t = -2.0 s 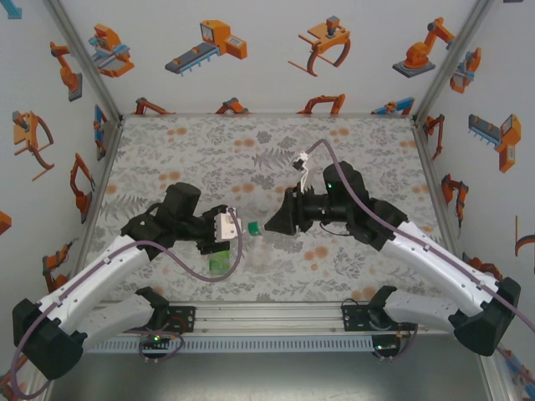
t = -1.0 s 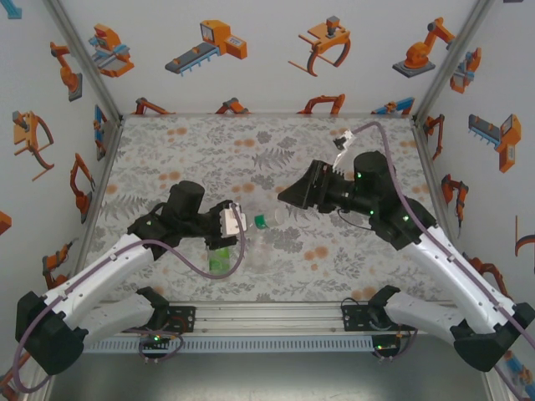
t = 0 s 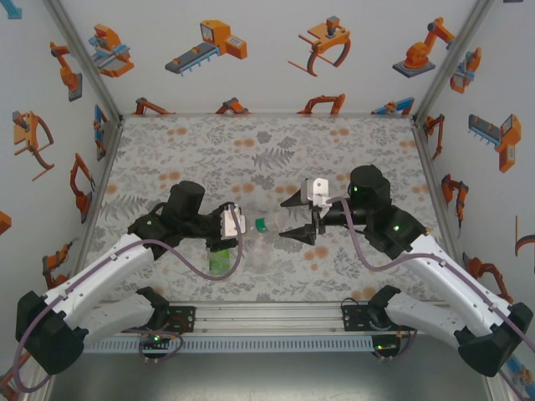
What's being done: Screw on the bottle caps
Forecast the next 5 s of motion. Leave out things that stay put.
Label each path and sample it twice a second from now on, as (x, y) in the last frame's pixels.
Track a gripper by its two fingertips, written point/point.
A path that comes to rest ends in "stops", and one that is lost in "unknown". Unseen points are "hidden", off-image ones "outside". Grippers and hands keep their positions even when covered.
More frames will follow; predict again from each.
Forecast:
clear bottle with green label: (247, 226) (247, 226) (246, 223) (245, 221) (247, 221) (248, 223) (247, 224) (249, 223) (251, 221) (251, 216) (251, 211)
plain white cap: (278, 223) (278, 222) (277, 217) (276, 212) (278, 213) (279, 217) (278, 218) (278, 217) (280, 215) hidden hidden
robot's left gripper: (248, 221)/(249, 240) (248, 222)/(249, 241) (244, 217)/(245, 236) (240, 215)/(243, 234) (244, 215)/(246, 234) (246, 218)/(247, 237) (246, 219)/(247, 238) (246, 219)/(247, 238) (246, 217)/(248, 235) (245, 212)/(248, 231) (244, 210)/(248, 228)
robot's right gripper: (278, 227)/(278, 202) (274, 224)/(274, 208) (275, 200)/(281, 196) (283, 194)/(289, 203) (281, 182)/(295, 178) (275, 221)/(277, 198) (275, 217)/(276, 204) (279, 200)/(285, 197) (270, 188)/(281, 197) (264, 191)/(272, 199) (265, 192)/(271, 199)

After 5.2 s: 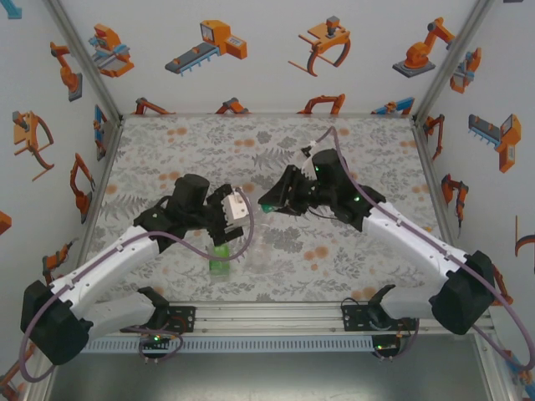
clear bottle with green label: (252, 210) (282, 187) (311, 164) stops
clear unlabelled bottle: (260, 250) (260, 250) (260, 250) (260, 250) (260, 250) (260, 250) (260, 250) (260, 250) (257, 241) (237, 205) (209, 191)
robot's left gripper: (243, 202)/(249, 227) (223, 177)/(239, 199) (212, 168)/(235, 187) (209, 167)/(232, 186) (221, 168)/(246, 182) (253, 210)/(277, 218) (253, 238)/(277, 244) (254, 244)/(274, 247) (256, 241)/(272, 244) (231, 193)/(248, 199) (209, 186)/(222, 198)
robot's right gripper: (267, 187)/(274, 193) (294, 145)/(307, 145) (307, 137)/(319, 136) (305, 139)/(323, 137) (315, 127)/(336, 125) (327, 156)/(348, 157) (328, 164)/(347, 166) (327, 168)/(346, 171) (327, 168)/(346, 170) (303, 177)/(322, 177) (263, 190)/(280, 188)

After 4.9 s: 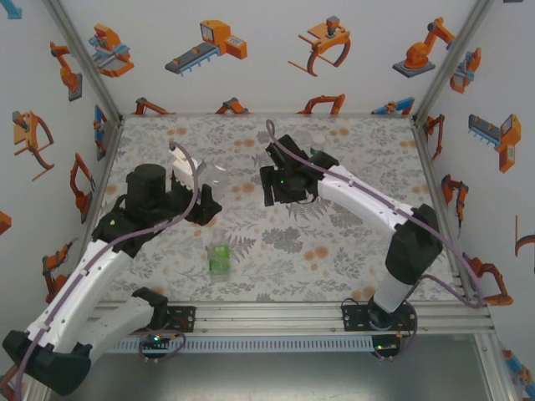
clear unlabelled bottle: (208, 189) (214, 198) (201, 190) (199, 188) (198, 187) (198, 187) (200, 188) (208, 190) (218, 189) stops
white and blue cap: (263, 206) (263, 206) (263, 206) (263, 206) (263, 206) (265, 208) (277, 219) (293, 245) (299, 255) stops
robot's left gripper: (208, 183)/(222, 193) (210, 191)/(223, 206) (196, 181)/(212, 194) (193, 180)/(209, 192) (192, 180)/(208, 192) (191, 180)/(208, 191) (192, 181)/(209, 192) (204, 184)/(219, 198) (219, 180)/(230, 196) stops
robot's right gripper: (266, 189)/(283, 187) (259, 192)/(274, 190) (249, 187)/(262, 184) (253, 192)/(265, 189) (255, 196)/(265, 194) (256, 197)/(265, 195) (269, 203)/(279, 201) (293, 235)/(303, 234) (292, 242)/(305, 241) (289, 234)/(303, 233) (289, 237)/(301, 237)

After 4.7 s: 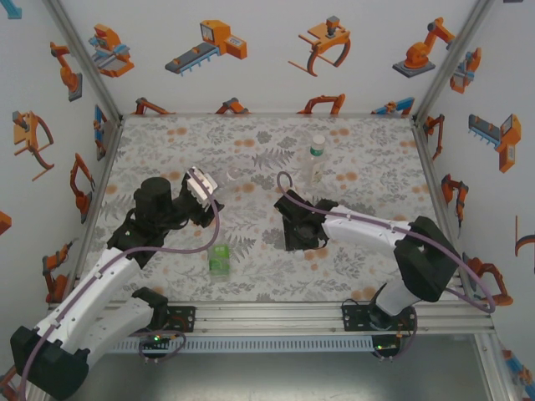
white and blue cap: (299, 254) (299, 254) (299, 254) (299, 258) (292, 256) (291, 247) (292, 243) stops
robot's right gripper: (289, 236)/(301, 235) (289, 238)/(302, 238) (290, 241)/(302, 240) (292, 244)/(303, 244) (287, 241)/(292, 242) (293, 229)/(297, 231) (293, 225)/(303, 230) (291, 228)/(302, 231) (291, 232)/(300, 233) (290, 232)/(296, 233) (291, 226)/(296, 231)

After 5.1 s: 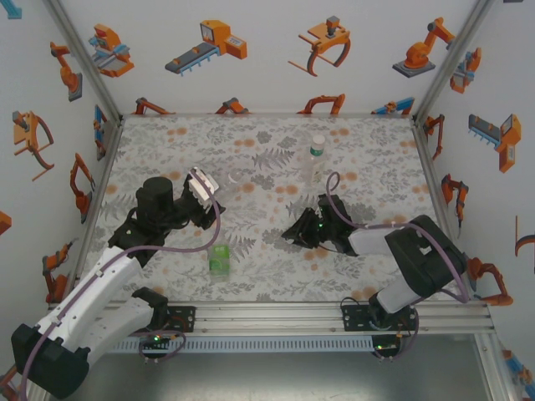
clear unlabelled bottle: (221, 189) (221, 189) (221, 189) (220, 190) (220, 190) (220, 190) (220, 190) (220, 190) (220, 190) (226, 196) (227, 202)
white and blue cap: (289, 241) (293, 239) (293, 238) (293, 238) (293, 239) (293, 239) (293, 239) (293, 239) (293, 239) (294, 235) (289, 209)
robot's left gripper: (217, 184)/(229, 199) (217, 184)/(229, 200) (217, 184)/(229, 200) (217, 184)/(229, 200) (217, 184)/(229, 200) (217, 184)/(229, 200) (217, 184)/(229, 200) (217, 184)/(229, 200) (217, 184)/(229, 200) (223, 188)/(234, 205) (223, 193)/(233, 212)
robot's right gripper: (290, 225)/(296, 231) (298, 225)/(308, 231) (289, 216)/(302, 217) (285, 226)/(298, 226) (286, 228)/(297, 227) (285, 227)/(296, 226) (286, 227)/(296, 226) (285, 227)/(296, 226) (285, 227)/(295, 226) (285, 221)/(295, 220) (281, 188)/(290, 183)

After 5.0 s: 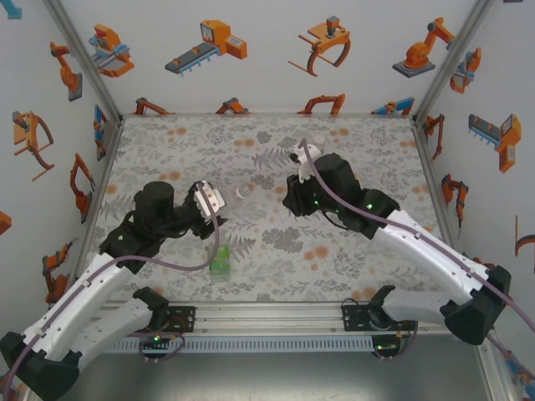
clear unlabelled bottle: (227, 202) (227, 216) (229, 221) (232, 217) (234, 213) (233, 211) (234, 212) (235, 216) (235, 219) stops
white and blue cap: (289, 209) (283, 202) (279, 204) (273, 205) (268, 204) (265, 203) (260, 208) (260, 211) (261, 215) stops
robot's left gripper: (223, 193)/(233, 212) (227, 205)/(234, 226) (229, 208)/(233, 230) (233, 205)/(238, 226) (234, 202)/(239, 224) (232, 200)/(238, 221) (232, 202)/(238, 223) (235, 208)/(238, 230) (236, 211)/(239, 232) (239, 213)/(241, 234) (243, 215)/(244, 237)
robot's right gripper: (281, 188)/(290, 183) (277, 190)/(284, 182) (273, 201)/(277, 190) (267, 205)/(270, 193) (257, 207)/(259, 195) (259, 204)/(261, 191) (253, 209)/(255, 196) (254, 214)/(254, 201) (254, 217)/(254, 203) (255, 222)/(254, 209) (256, 224)/(256, 211)

